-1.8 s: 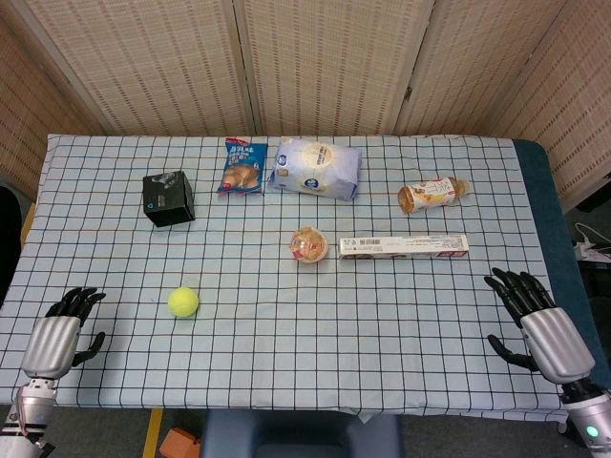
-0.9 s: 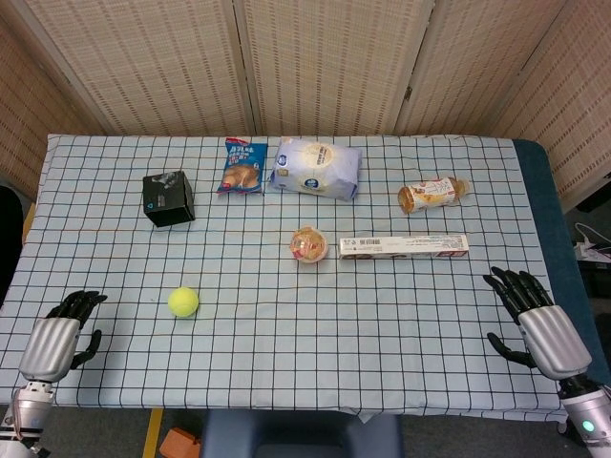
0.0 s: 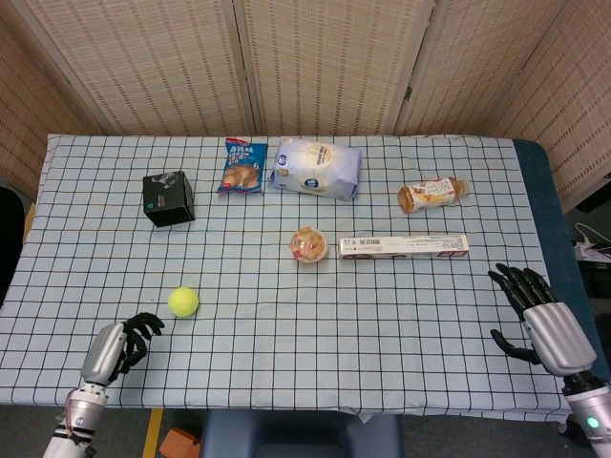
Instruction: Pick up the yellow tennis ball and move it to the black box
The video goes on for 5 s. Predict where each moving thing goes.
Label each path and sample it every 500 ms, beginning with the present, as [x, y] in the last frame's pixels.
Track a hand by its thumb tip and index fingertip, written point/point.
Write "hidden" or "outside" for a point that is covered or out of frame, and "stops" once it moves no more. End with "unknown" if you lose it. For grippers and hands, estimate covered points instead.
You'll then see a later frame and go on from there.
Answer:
yellow tennis ball: [183, 302] [183, 302] [183, 302] [183, 302] [186, 296] [188, 285] [187, 276] [186, 270] [184, 264] [182, 258] [180, 253]
left robot hand: [135, 337]/[163, 326] [159, 340]/[188, 330] [174, 335]/[201, 326] [179, 327]/[204, 318] [184, 320]/[206, 310] [188, 309]/[208, 300] [189, 301]/[208, 292] [189, 296]/[208, 288] [189, 290]/[207, 281] [188, 283]/[206, 275] [187, 278]/[203, 270]

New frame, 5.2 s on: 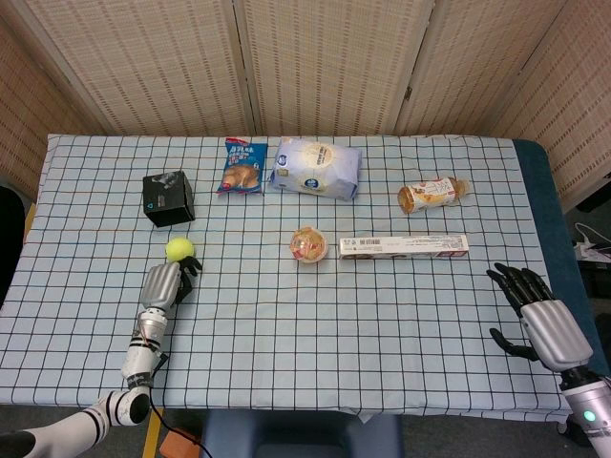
yellow tennis ball: [180, 251] [180, 248] [179, 242] [178, 238] [177, 234] [175, 232] [168, 229] [166, 226] [166, 221] [167, 217] [167, 210]
left robot hand: [186, 277]/[201, 268] [186, 272]/[201, 264] [187, 267]/[201, 259] [186, 263]/[198, 254] [188, 260]/[200, 247] [189, 256]/[202, 241] [189, 252]/[200, 236] [192, 251]/[201, 229] [195, 252]/[202, 221] [196, 254]/[203, 222] [192, 250]/[200, 219]

